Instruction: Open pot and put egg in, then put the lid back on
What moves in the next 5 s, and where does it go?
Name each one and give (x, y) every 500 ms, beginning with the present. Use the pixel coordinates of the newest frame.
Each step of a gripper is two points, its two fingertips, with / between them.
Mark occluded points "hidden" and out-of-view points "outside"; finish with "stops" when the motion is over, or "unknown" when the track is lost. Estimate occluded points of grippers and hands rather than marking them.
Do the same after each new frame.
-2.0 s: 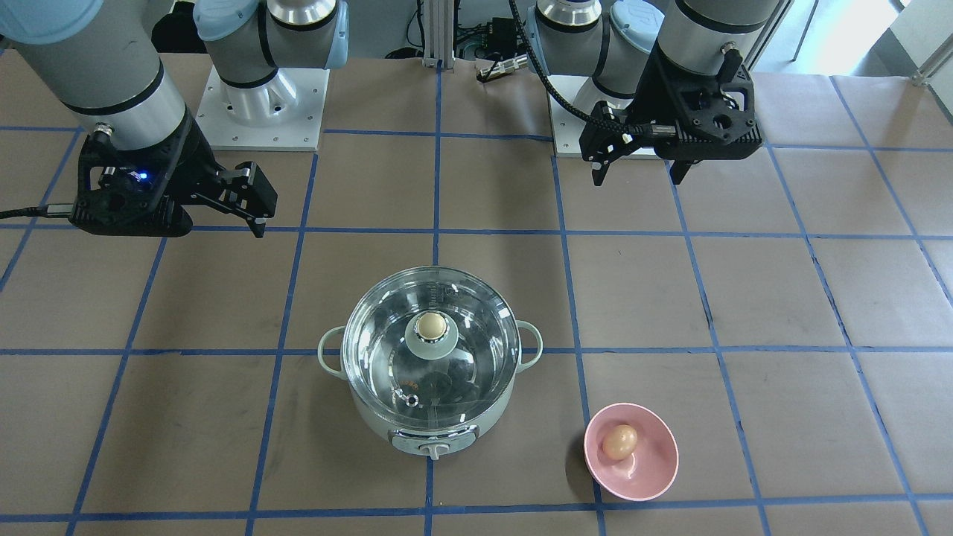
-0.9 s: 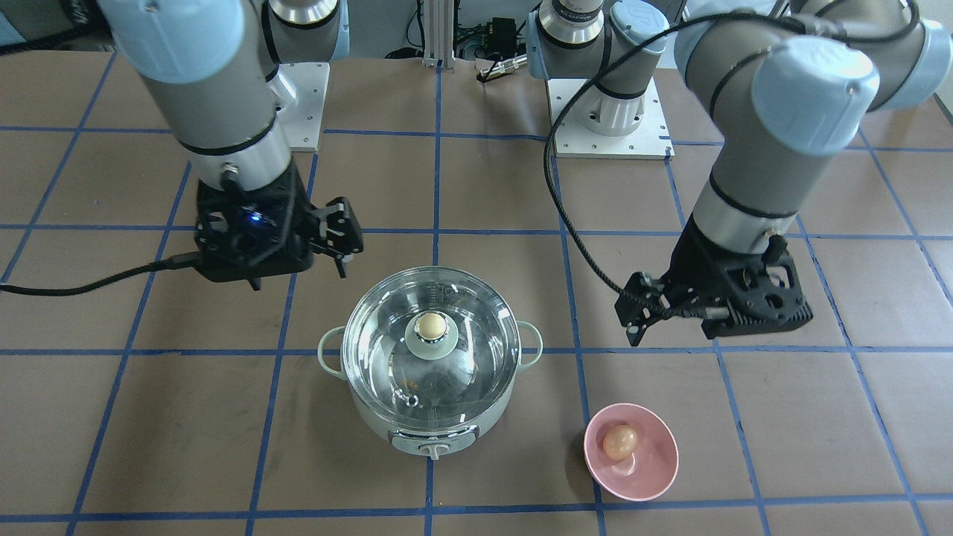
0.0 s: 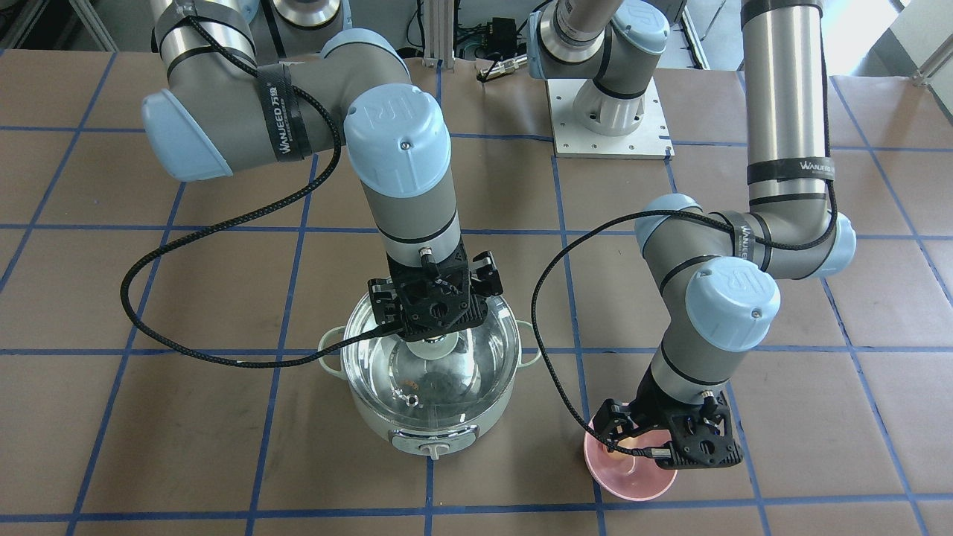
glass pot lid with knob: (432, 344) (432, 344) (432, 344) (432, 344) (432, 344) (433, 341) (344, 310) (239, 274) (134, 238) (121, 230) (117, 225)
robot's left gripper: (671, 444)/(610, 447) (670, 452)/(611, 455) (669, 456)/(611, 459) (667, 457)/(609, 460) (662, 454)/(605, 457) (658, 453)/(604, 455) (651, 456)/(605, 457) (645, 458)/(609, 458) (647, 453)/(605, 453) (643, 448)/(605, 447) (639, 449)/(610, 449)
robot's right gripper: (476, 310)/(411, 326) (458, 311)/(395, 325) (460, 314)/(399, 328) (464, 317)/(408, 330) (454, 320)/(415, 330) (452, 313)/(418, 322) (393, 284)/(354, 291) (246, 236)/(202, 241) (151, 206)/(104, 209) (128, 199)/(81, 203) (125, 191)/(79, 195)

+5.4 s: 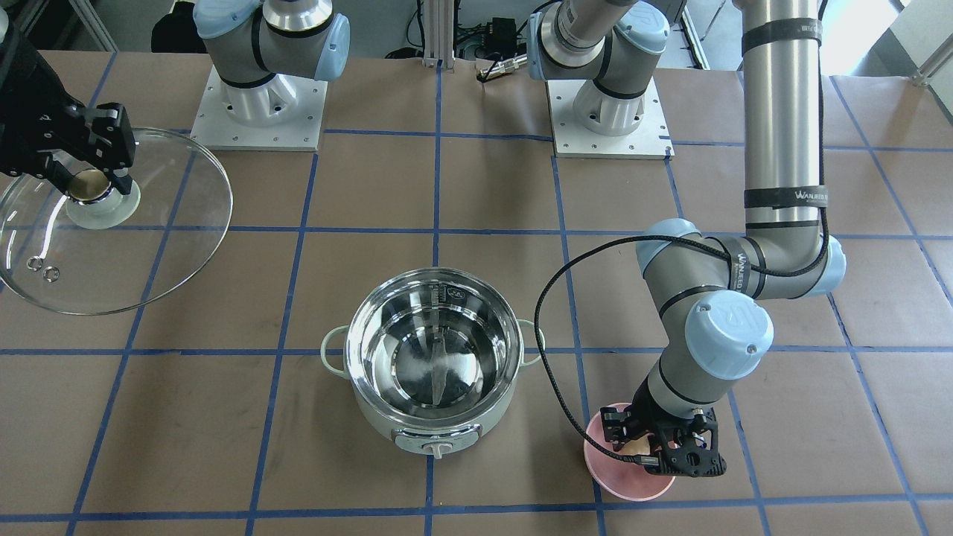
glass pot lid with knob: (113, 220) (113, 222) (113, 223) (113, 223) (113, 223) (116, 224) (143, 230) (171, 236) (263, 265) (378, 304) (416, 320)
brown egg: (636, 444) (583, 403) (528, 364) (442, 353) (436, 358) (430, 357) stops
robot's left gripper: (645, 446)/(615, 446) (650, 402)/(617, 402) (544, 364)/(510, 362) (455, 352)/(422, 349) (443, 350)/(413, 347) (451, 344)/(405, 339) (493, 293)/(427, 287) (608, 172)/(538, 172) (660, 137)/(588, 140) (684, 138)/(612, 142) (688, 156)/(616, 160)
robot's right gripper: (128, 191)/(81, 195) (128, 191)/(81, 195) (128, 192)/(82, 196) (128, 193)/(81, 197) (128, 193)/(82, 197) (129, 193)/(82, 197) (128, 192)/(82, 196) (157, 195)/(111, 201) (295, 239)/(253, 249) (397, 269)/(361, 283) (435, 289)/(402, 305)

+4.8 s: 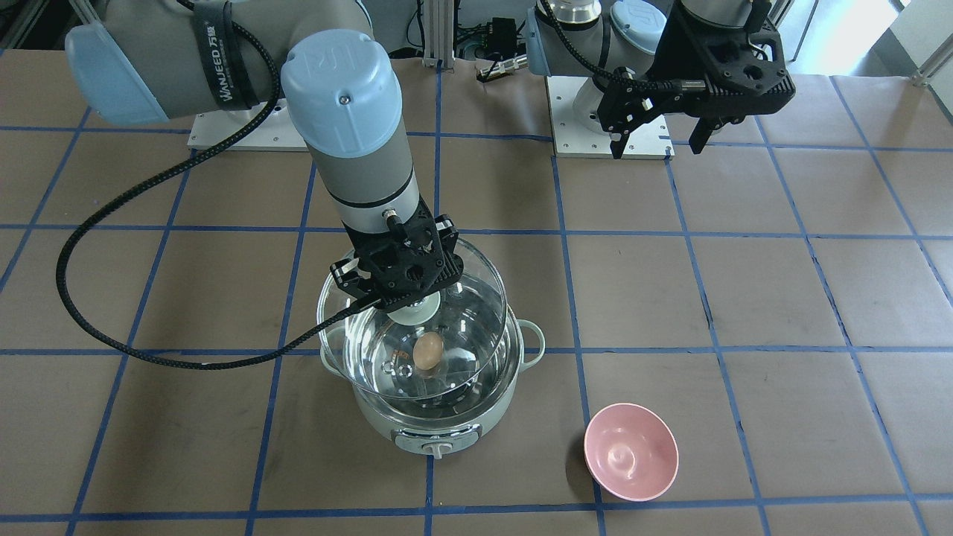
glass pot lid with knob: (412, 317) (420, 324) (427, 330) (433, 337) stops
brown egg: (427, 351) (427, 352) (427, 352) (427, 353) (425, 353) (423, 353) (412, 349) (399, 344) (392, 341) stops
robot's right gripper: (426, 282)/(392, 297) (446, 296)/(414, 313) (449, 302)/(418, 319) (448, 303)/(418, 320) (448, 304)/(418, 320) (444, 307)/(414, 323) (446, 309)/(415, 325) (451, 317)/(420, 334) (449, 318)/(418, 334) (447, 317)/(416, 333) (459, 307)/(405, 337)

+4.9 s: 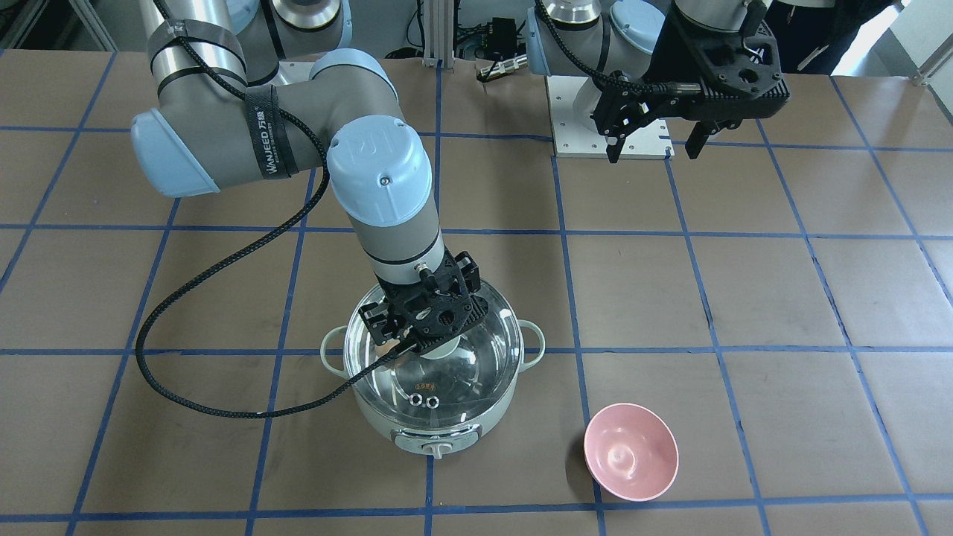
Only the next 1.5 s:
robot's right gripper: (456, 311)/(408, 338) (439, 272)/(375, 302) (285, 238)/(204, 253) (165, 218)/(79, 218)

